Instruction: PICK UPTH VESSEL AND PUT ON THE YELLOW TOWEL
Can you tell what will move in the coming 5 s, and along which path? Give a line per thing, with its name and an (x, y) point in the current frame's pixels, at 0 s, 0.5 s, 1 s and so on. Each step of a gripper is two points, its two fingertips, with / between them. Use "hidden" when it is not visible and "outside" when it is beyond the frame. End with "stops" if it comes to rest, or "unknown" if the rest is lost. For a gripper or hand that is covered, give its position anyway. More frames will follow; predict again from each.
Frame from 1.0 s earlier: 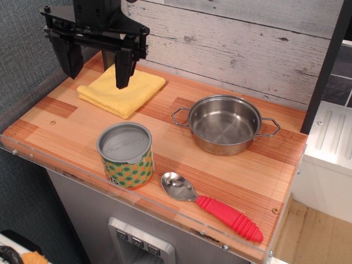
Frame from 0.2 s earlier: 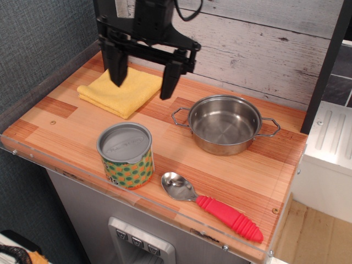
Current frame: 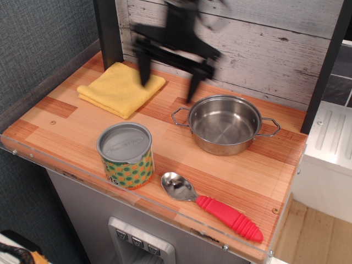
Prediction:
small steel pot: (225, 124) (225, 124) (225, 124) (225, 124) (222, 122) (210, 116) (186, 100) (149, 77) (117, 71) (111, 76) (110, 79)
black robot gripper: (144, 86)/(188, 102) (193, 104)/(222, 131) (212, 118)/(234, 146) (219, 129)/(238, 155) (222, 141)/(233, 158) (218, 135)/(223, 145) (196, 116)/(200, 125) (160, 93)/(164, 102) (130, 86)/(134, 95) (124, 88)/(129, 97) (123, 91)/(128, 100)

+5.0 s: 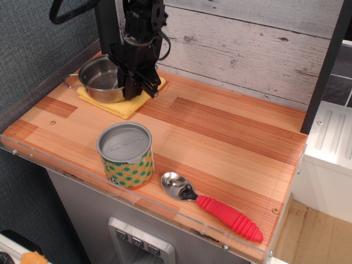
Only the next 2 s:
black robot gripper: (123, 91)/(128, 100) (111, 87)/(131, 99) (124, 71)/(153, 83) (143, 52)/(181, 63) (155, 41)/(197, 51)

